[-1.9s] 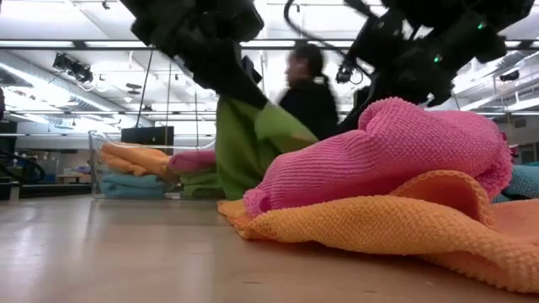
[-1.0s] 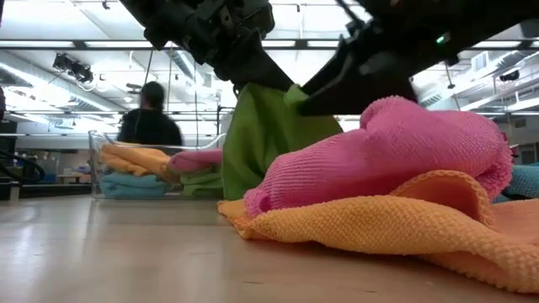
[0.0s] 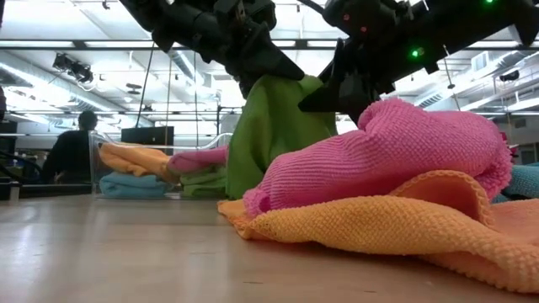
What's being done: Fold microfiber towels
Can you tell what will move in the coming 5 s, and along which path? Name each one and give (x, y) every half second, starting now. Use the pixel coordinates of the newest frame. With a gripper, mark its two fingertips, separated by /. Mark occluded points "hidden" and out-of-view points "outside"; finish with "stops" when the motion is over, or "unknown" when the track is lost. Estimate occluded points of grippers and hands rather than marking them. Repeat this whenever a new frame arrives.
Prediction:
green microfiber towel: (282, 141) (295, 133) (307, 124) (317, 113) (328, 102) (362, 122) (371, 130) (371, 130) (371, 130) (370, 130) (360, 150)
pink microfiber towel: (387, 163) (387, 163) (388, 163) (391, 162) (394, 162) (398, 162) stops
robot's left gripper: (301, 78)/(302, 75) (290, 82)/(283, 73) (280, 150)/(278, 159) (263, 163)/(263, 163) (228, 81)/(226, 81) (144, 43)/(138, 42) (186, 92)/(137, 93) (116, 158)/(28, 180) (112, 201)/(58, 227) (93, 209)/(66, 222) (105, 110)/(103, 110)
robot's right gripper: (299, 108)/(303, 97) (312, 90)/(312, 89) (333, 70)/(333, 70) (363, 48)/(361, 49) outside outside outside outside outside outside outside

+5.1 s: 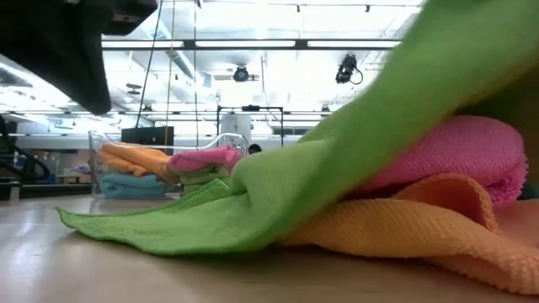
green microfiber towel: (358, 155) (360, 156) (361, 157) (362, 152) (357, 127) (369, 129) (384, 141) (392, 144) stops
robot's left gripper: (105, 110)/(103, 110) (98, 199)/(53, 222) (90, 213)/(66, 227) (70, 182)/(68, 183) (136, 92)/(136, 92) (199, 135)/(198, 136) (245, 133)/(244, 134) (267, 143)/(266, 144) (262, 130)/(254, 140) (245, 156)/(229, 172) (257, 147)/(239, 165)

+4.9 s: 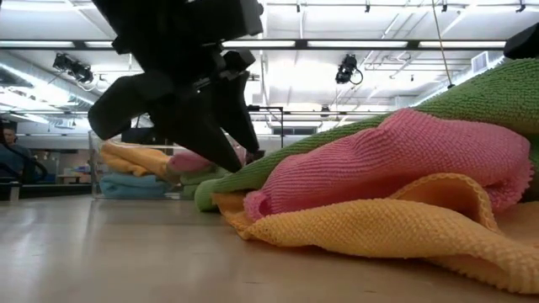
green microfiber towel: (392, 146) (392, 146) (392, 145) (364, 140) (329, 154) (294, 168) (254, 177) (205, 177) (156, 177) (128, 182) (131, 194)
pink microfiber towel: (397, 166) (397, 166) (398, 166) (388, 168) (381, 168) (375, 168) (369, 168) (365, 169) (361, 169) stops
robot's left gripper: (255, 149)/(239, 167) (264, 166)/(244, 190) (267, 171)/(265, 175) (227, 146)/(226, 146) (161, 149)/(159, 150) (160, 170)/(158, 171) (165, 158)/(139, 176) (129, 187)/(115, 200) (86, 149)/(85, 150) outside outside
robot's right gripper: outside outside outside outside outside (497, 169)/(493, 169) (533, 169)/(500, 167) (536, 115)/(493, 120) (393, 91)/(371, 93) (350, 100)/(333, 102) (315, 77)/(291, 87)

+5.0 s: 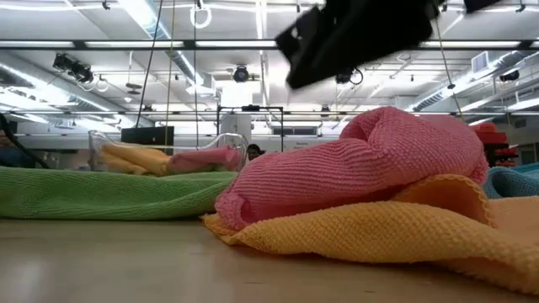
green microfiber towel: (131, 194) (134, 195) (137, 196) (140, 197) (168, 214) (183, 230) (180, 238) (177, 244) stops
pink microfiber towel: (359, 169) (390, 177) (412, 181) (404, 176) stops
orange microfiber towel: (396, 234) (412, 222) (427, 210) (432, 205) stops
robot's left gripper: outside (80, 101)/(68, 96) (171, 133)/(180, 135) (221, 197)/(231, 207) (220, 229)/(223, 235) (133, 159)/(114, 149) (75, 253)/(61, 257) outside outside (44, 134)/outside (38, 133)/outside
robot's right gripper: (315, 77)/(291, 87) (400, 224)/(365, 220) (398, 205)/(383, 203) (364, 150)/(358, 150) (362, 92)/(355, 95) (366, 77)/(348, 85) (360, 144)/(332, 151) (328, 160)/(286, 162) (298, 98)/(259, 114) (303, 168)/(258, 168) (304, 244)/(274, 234)

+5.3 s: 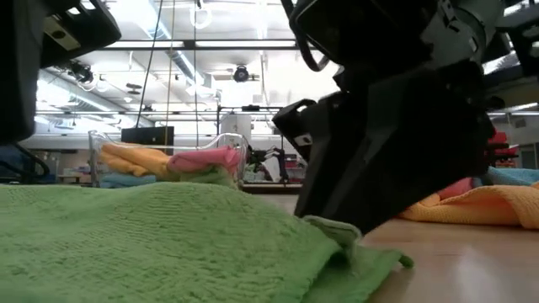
green microfiber towel: (179, 247) (179, 247) (179, 247) (177, 245) (198, 239) (210, 238) (209, 242) stops
robot's left gripper: (19, 130)/outside (14, 132)/outside (15, 131)/outside (11, 129)/outside outside outside outside (38, 118)/(28, 121) (94, 140)/(90, 141) (93, 186)/(76, 188) (97, 199)/(77, 201)
robot's right gripper: (315, 248)/(292, 240) (344, 214)/(300, 200) (320, 239)/(290, 225) (309, 242)/(306, 241) (349, 182)/(348, 182) (436, 191)/(428, 191) (484, 196)/(410, 197) (430, 189)/(368, 183) (391, 205)/(350, 196) (419, 186)/(377, 182) (434, 178)/(388, 175)

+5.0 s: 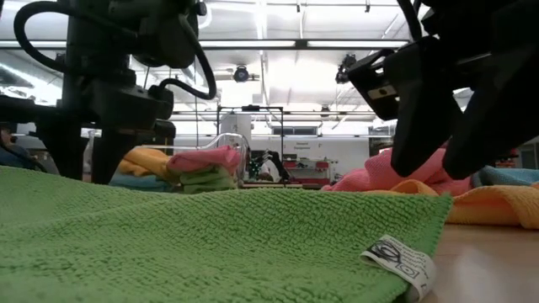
robot's left gripper: (97, 199)/(77, 201) (104, 201)/(80, 202) (93, 210)/(69, 212) (76, 210)/(74, 210) (75, 200)/(66, 200) (74, 199)/(60, 200) (85, 195)/(78, 197) (79, 195)/(72, 197) (82, 197)/(78, 199) (86, 198)/(82, 200) (96, 200)/(93, 201)
robot's right gripper: (434, 178)/(388, 175) (427, 170)/(381, 168) (424, 167)/(379, 165) (425, 167)/(380, 166) (423, 164)/(378, 164) (423, 165)/(378, 164) (423, 165)/(379, 164) (418, 165)/(374, 163) (345, 151)/(319, 150) (284, 109)/(271, 114) (238, 43)/(232, 57)

